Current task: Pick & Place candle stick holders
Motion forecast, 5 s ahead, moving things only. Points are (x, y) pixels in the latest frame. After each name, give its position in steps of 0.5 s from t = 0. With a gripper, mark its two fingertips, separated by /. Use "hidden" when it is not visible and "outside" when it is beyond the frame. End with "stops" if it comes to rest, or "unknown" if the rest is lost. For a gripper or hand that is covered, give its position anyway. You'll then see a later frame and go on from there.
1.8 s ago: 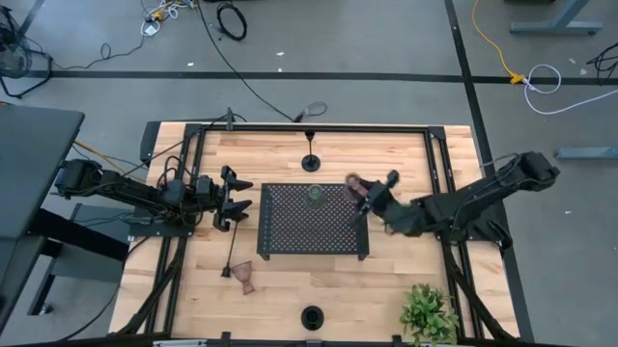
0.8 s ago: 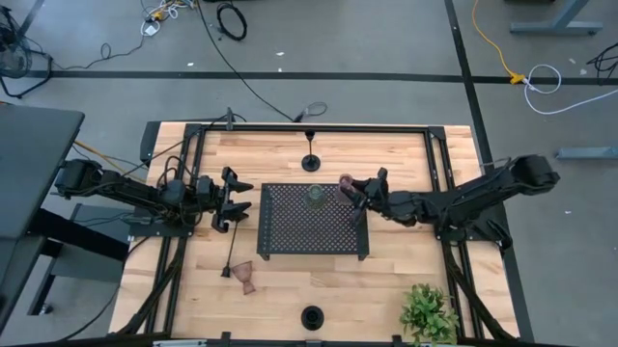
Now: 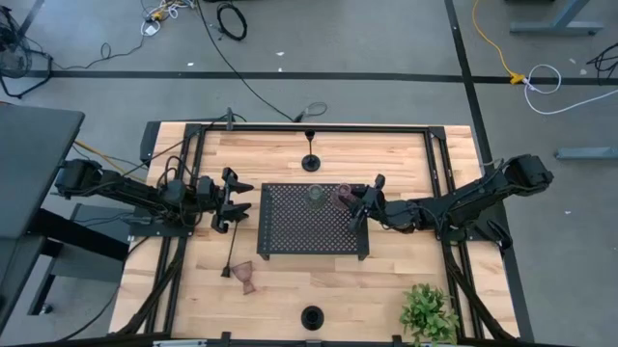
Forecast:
robot's right gripper: (338, 195)/(343, 188) (338, 197)/(343, 189) (340, 198)/(346, 188) (338, 193)/(344, 183) (338, 192)/(344, 181) (337, 193)/(346, 179) (334, 192)/(345, 175) (336, 162)/(350, 146) (339, 133)/(349, 120) (328, 139)/(335, 127) (323, 144)/(330, 132)

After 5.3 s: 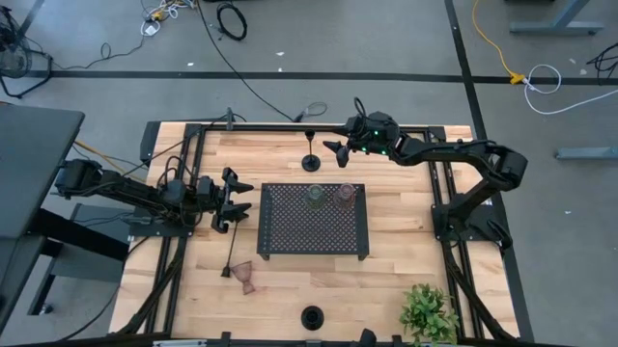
black candlestick holder: (310, 152) (310, 152) (310, 152) (310, 152) (310, 153) (309, 153) (314, 147) (325, 131) (335, 159) (345, 187) (354, 213)
robot's right gripper: (323, 143)/(329, 131) (320, 146)/(326, 135) (314, 147)/(320, 135) (311, 148)/(319, 136) (304, 147)/(312, 136) (306, 143)/(308, 140) (307, 137)/(307, 137) (324, 119)/(324, 119) (345, 121)/(345, 120) (347, 171)/(347, 171) (356, 203)/(356, 203)

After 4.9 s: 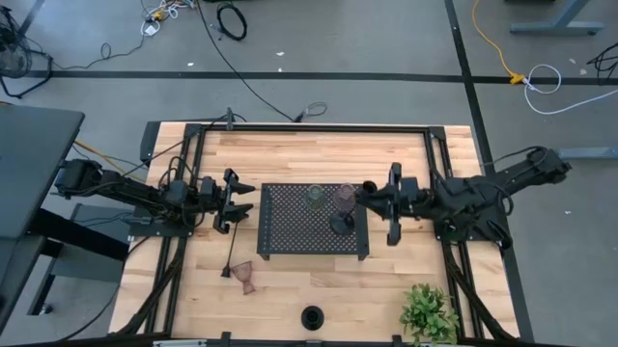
black candlestick holder: (353, 209) (354, 226) (350, 232) stops
robot's right gripper: (354, 198)/(354, 198) (354, 218)/(354, 218) (349, 225)/(349, 225) (347, 224)/(347, 224) (344, 224)/(344, 224) (345, 224)/(345, 223) (344, 228)/(345, 225) (343, 229)/(344, 223) (343, 231)/(345, 221) (342, 233)/(345, 219) (347, 229)/(350, 213)

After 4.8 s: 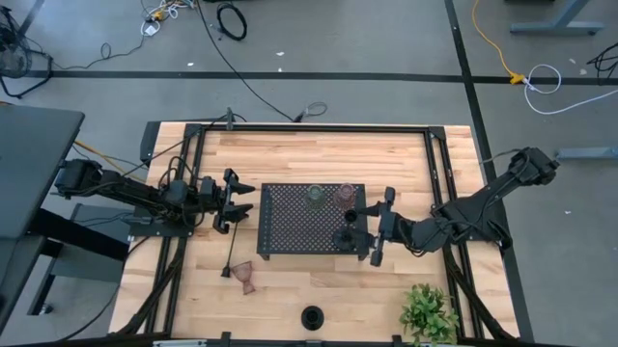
robot's left gripper: (256, 189)/(254, 204) (257, 200)/(251, 216) (267, 242)/(258, 259) (277, 277)/(267, 295) (297, 300)/(287, 318) (303, 307)/(293, 325) (304, 305)/(295, 323) (308, 304)/(301, 322) (323, 305)/(317, 323) (319, 318)/(318, 319) (316, 316)/(316, 317)
robot's right gripper: (345, 227)/(349, 211) (355, 230)/(358, 214) (373, 222)/(377, 206) stops

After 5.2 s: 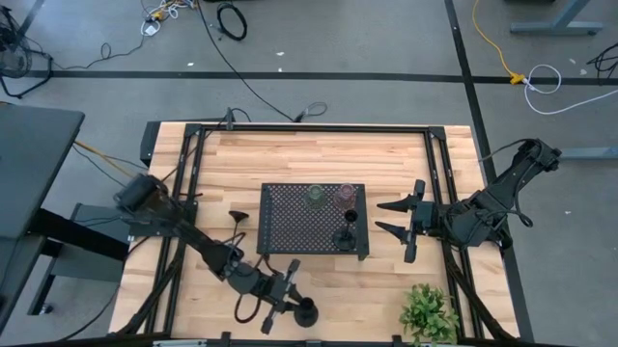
black candlestick holder: (306, 312) (297, 299) (302, 260) (308, 240) (309, 230) (310, 225) (312, 225) stops
robot's left gripper: (313, 310)/(313, 311) (301, 296)/(301, 297) (304, 257)/(304, 257) (314, 232)/(314, 232) (316, 223)/(316, 223) (317, 217)/(317, 217) (322, 217)/(322, 217) (325, 218)/(325, 219) (325, 220)/(324, 223) (324, 215)/(322, 229) (294, 212)/(291, 227)

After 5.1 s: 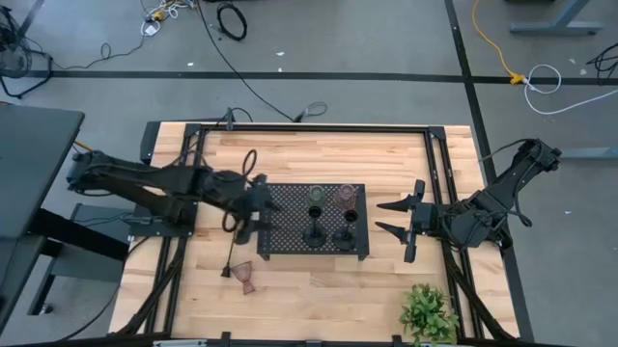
black candlestick holder: (233, 243) (233, 243) (233, 243) (233, 243) (233, 243) (233, 243) (231, 242) (227, 242) (224, 247) (225, 255) (227, 263)
pink glass candle holder: (244, 277) (244, 277) (244, 277) (244, 277) (244, 277) (244, 277) (244, 277) (253, 278) (268, 287) (274, 307) (280, 327)
robot's left gripper: (281, 213)/(278, 227) (234, 210)/(228, 223) (232, 220)/(222, 229) (233, 233)/(225, 239) (235, 241)/(226, 246) (230, 240)/(222, 245) (236, 244)/(227, 249) (232, 245)/(228, 248) (226, 250)/(226, 250) (230, 263)/(230, 263) (239, 262)/(239, 262)

